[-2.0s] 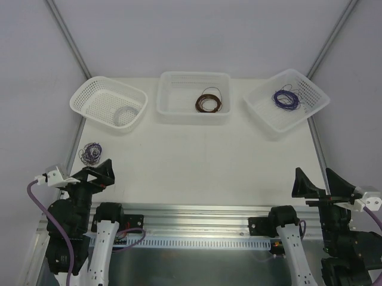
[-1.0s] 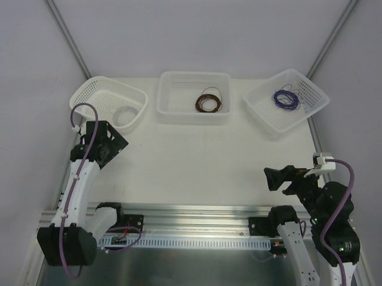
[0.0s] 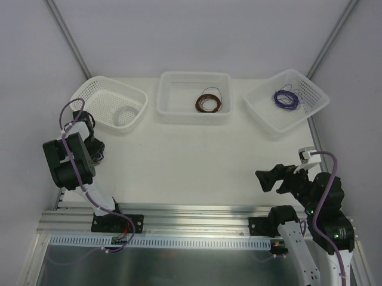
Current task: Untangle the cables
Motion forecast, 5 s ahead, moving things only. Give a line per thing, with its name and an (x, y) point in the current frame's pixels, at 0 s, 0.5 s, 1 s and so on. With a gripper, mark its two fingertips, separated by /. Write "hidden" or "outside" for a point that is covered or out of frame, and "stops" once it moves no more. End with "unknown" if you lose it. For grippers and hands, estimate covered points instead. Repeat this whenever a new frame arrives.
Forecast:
tangled purple cable bundle: (93, 155) (127, 155) (188, 171) (197, 177) (198, 178) (198, 178) (198, 178) (198, 178) (196, 176) (188, 165) (185, 166)
thin brown cable: (93, 155) (127, 155) (188, 171) (196, 177) (196, 177) (196, 177) (196, 177) (196, 177) (194, 174) (181, 162) (171, 160)
thin brown cable: (93, 155) (127, 155) (188, 171) (197, 177) (198, 178) (198, 178) (198, 178) (198, 178) (196, 176) (188, 165) (185, 166)
thin brown cable: (93, 155) (127, 155) (188, 171) (197, 177) (198, 178) (198, 178) (198, 178) (198, 178) (197, 176) (190, 165) (185, 166)
thin white cable: (93, 155) (127, 155) (188, 171) (197, 177) (198, 177) (198, 177) (198, 177) (198, 177) (198, 175) (196, 165) (205, 164)
robot's left gripper: (96, 160)/(101, 155) (132, 158)/(133, 157) (187, 175)/(193, 178) (185, 173)/(205, 179) (181, 178)/(199, 180) (184, 178)/(199, 179) (183, 176)/(198, 176) (188, 168)/(201, 167) (188, 163)/(189, 163) (165, 149)/(165, 149) (140, 147)/(140, 147)
robot's right gripper: (257, 171)/(277, 168) (248, 171)/(266, 169) (235, 175)/(250, 175) (227, 172)/(241, 174) (219, 169)/(231, 171) (207, 161)/(218, 163) (209, 165)/(213, 166) (212, 167)/(212, 167) (216, 167)/(216, 167) (233, 163)/(233, 163) (265, 155)/(265, 155)

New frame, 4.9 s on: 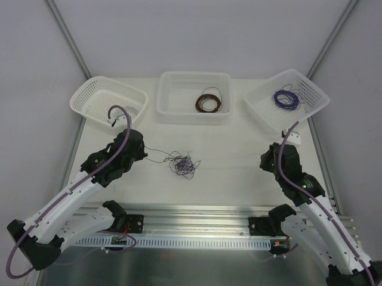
tangled purple cable bundle: (184, 166) (192, 166) (204, 167) (202, 172) (204, 186) (204, 189) (204, 189) (204, 189) (206, 188) (218, 182) (239, 175)
thin brown cable: (171, 160) (174, 160) (178, 167) (179, 174) (182, 183) (185, 186) (191, 188) (195, 188) (197, 189) (198, 188) (183, 175)
thin brown cable: (184, 166) (192, 166) (204, 167) (202, 172) (205, 187) (205, 189) (205, 189) (205, 189) (208, 189) (219, 183) (237, 176)
thin brown cable: (184, 166) (192, 166) (204, 167) (202, 172) (205, 187) (205, 189) (205, 189) (205, 189) (208, 189) (219, 182) (239, 175)
thin white cable: (203, 165) (216, 157) (227, 151) (228, 152) (207, 179) (204, 184) (204, 184) (204, 185) (205, 185) (211, 179) (211, 171)
robot's left gripper: (141, 147)/(141, 147) (133, 146)/(134, 146) (140, 167)/(141, 167) (142, 173)/(142, 173) (148, 169)/(148, 169) (147, 174)/(161, 172) (172, 183)/(184, 190) (186, 185)/(192, 191) (189, 189)/(189, 190) (188, 186)/(188, 187) (171, 171)/(171, 171)
robot's right gripper: (263, 156)/(263, 156) (286, 139)/(286, 139) (290, 118)/(290, 118) (307, 103)/(307, 103) (256, 159)/(274, 162) (220, 173)/(236, 172) (204, 178)/(218, 177) (202, 180)/(216, 179) (204, 182)/(210, 182) (222, 175)/(222, 175) (253, 168)/(253, 168)

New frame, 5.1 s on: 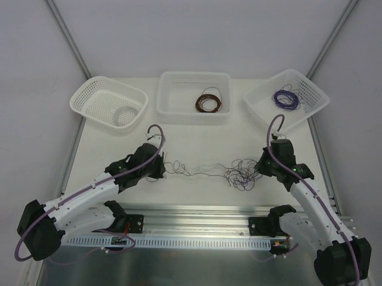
tangled purple cable bundle: (244, 174) (250, 175) (249, 180) (249, 180) (249, 180) (249, 180) (252, 180) (261, 181) stops
thin brown cable: (178, 171) (166, 176) (171, 181) (173, 182) (175, 181) (173, 177) (171, 167) (167, 156) (152, 157) (128, 159) (144, 138)
thin brown cable: (242, 174) (245, 174) (246, 179) (246, 179) (246, 179) (247, 179) (250, 179) (260, 181) stops
thin brown cable: (244, 173) (250, 174) (250, 179) (250, 179) (250, 179) (250, 179) (252, 179) (263, 179) stops
thin white cable: (210, 170) (204, 174) (204, 176) (201, 176) (202, 177) (210, 177) (227, 174) (247, 164) (240, 158) (236, 158) (236, 158)
robot's left gripper: (165, 169)/(165, 169) (157, 174)/(158, 174) (176, 177)/(178, 178) (174, 181)/(179, 182) (180, 185)/(180, 185) (173, 176)/(174, 176) (148, 159)/(148, 159) (111, 149)/(112, 149) (119, 146)/(120, 146) (134, 155)/(134, 155) (139, 114)/(140, 114)
robot's right gripper: (256, 167)/(256, 167) (264, 162)/(264, 162) (242, 165)/(256, 165) (215, 170)/(228, 167) (199, 173)/(213, 167) (204, 180)/(211, 175) (222, 175)/(222, 175) (249, 161)/(249, 161) (246, 160)/(248, 160) (237, 169)/(249, 170) (236, 167)/(254, 166)

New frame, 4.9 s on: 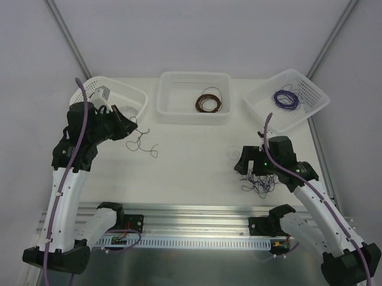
tangled purple cable bundle: (261, 181) (261, 181) (261, 181) (261, 181) (251, 177) (223, 169) (223, 169) (223, 169) (223, 169) (222, 169) (225, 167)
thin brown cable: (141, 141) (156, 127) (171, 112) (180, 104) stops
thin brown cable: (260, 181) (260, 181) (260, 181) (260, 181) (249, 178) (220, 170) (220, 170) (220, 170) (220, 170) (216, 168) (202, 146)
thin brown cable: (263, 179) (263, 179) (263, 179) (262, 179) (251, 177) (223, 168) (223, 168) (223, 168) (223, 168) (222, 168) (225, 167)
thin white cable: (236, 158) (236, 158) (236, 158) (236, 158) (233, 158) (223, 156) (221, 156) (221, 155) (221, 155) (221, 155) (221, 149)
robot's left gripper: (137, 124)/(137, 124) (160, 71)/(161, 71) (177, 60)/(178, 60) (175, 89)/(192, 87) (177, 126)/(195, 128) (166, 164)/(184, 167) (188, 160)/(207, 166) (212, 166)/(223, 171) (214, 167)/(214, 167) (213, 159)/(213, 159) (186, 123)/(186, 124)
robot's right gripper: (235, 168)/(253, 167) (240, 159)/(259, 158) (241, 162)/(261, 161) (249, 165)/(270, 166) (246, 180)/(264, 184) (205, 170)/(221, 169) (221, 151)/(241, 152) (242, 158)/(260, 165) (232, 159)/(246, 166) (221, 159)/(233, 163) (234, 164)/(235, 165)

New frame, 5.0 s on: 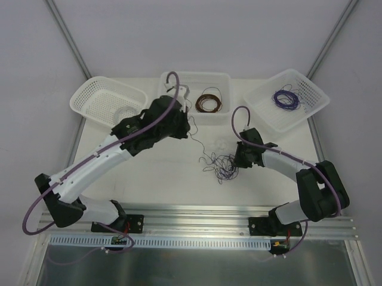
tangled purple cable bundle: (224, 167) (238, 167) (245, 172) (247, 173) stops
thin brown cable: (204, 148) (165, 124) (112, 113) (144, 94) (160, 69) (175, 70) (177, 64) (176, 67) (175, 93) (173, 73) (177, 63)
thin brown cable: (224, 167) (238, 167) (244, 172) (246, 173) stops
robot's left gripper: (189, 127)/(190, 127) (122, 91)/(123, 91) (93, 82)/(94, 82) (115, 57)/(115, 57) (152, 28)/(152, 28) (168, 30)/(169, 30) (167, 15)/(168, 15) (162, 15)/(163, 15) (167, 63)/(167, 63) (159, 42)/(160, 42) (168, 17)/(169, 17)
robot's right gripper: (233, 164)/(234, 164) (253, 166)/(253, 167) (259, 170)/(260, 170) (246, 165)/(262, 170) (245, 161)/(263, 166) (244, 163)/(261, 167) stops

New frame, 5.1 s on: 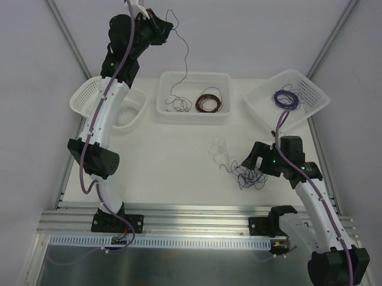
tangled purple cable bundle: (248, 175) (248, 175) (248, 175) (241, 174) (205, 171) (205, 171) (205, 171) (205, 171) (206, 170) (204, 168) (204, 167)
thin brown cable: (178, 62) (183, 94) (182, 98) stops
thin brown cable: (247, 174) (247, 174) (247, 174) (240, 173) (207, 170) (207, 170) (207, 170) (207, 170) (209, 170) (226, 157) (250, 132)
robot's left gripper: (172, 24)/(172, 24) (176, 75)/(178, 75) (164, 92)/(181, 90) (167, 146)/(184, 147) (168, 161)/(184, 160) (184, 164)/(199, 164) (192, 166)/(200, 166) (194, 168)/(198, 168) (194, 169)/(194, 169) (189, 167)/(190, 167) (189, 167)/(190, 167)
robot's right gripper: (243, 164)/(260, 169) (243, 165)/(260, 170) (248, 167)/(267, 173) (232, 176)/(250, 179) (196, 168)/(214, 165) (221, 174)/(232, 177) (218, 175)/(224, 177) (217, 176)/(219, 178) (220, 177)/(220, 177) (243, 147)/(243, 147) (279, 117)/(279, 117)

